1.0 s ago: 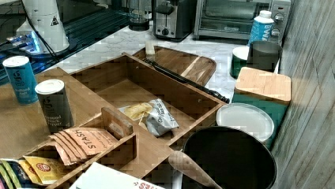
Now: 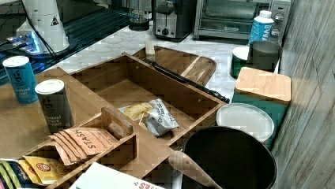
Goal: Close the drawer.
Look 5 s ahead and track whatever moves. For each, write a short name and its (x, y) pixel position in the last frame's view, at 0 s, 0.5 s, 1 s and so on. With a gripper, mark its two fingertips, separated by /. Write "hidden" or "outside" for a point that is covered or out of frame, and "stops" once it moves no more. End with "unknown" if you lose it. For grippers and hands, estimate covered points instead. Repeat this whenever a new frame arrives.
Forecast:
wooden drawer with black handle: (146, 101) (146, 101) (146, 101) (145, 102) (141, 104) (137, 106) (117, 119) (96, 132) (90, 136) (85, 139) (85, 139)
small bag of chips: (149, 117) (149, 117) (149, 117) (148, 117) (144, 120) (141, 122) hidden hidden hidden hidden hidden
black robot gripper: outside outside outside (185, 81)/(188, 82) (181, 82)/(184, 84) (177, 84)/(180, 85) (161, 97)/(165, 98) (145, 110)/(149, 112) (137, 113)/(140, 114) (130, 115)/(133, 116) (130, 115)/(133, 116)

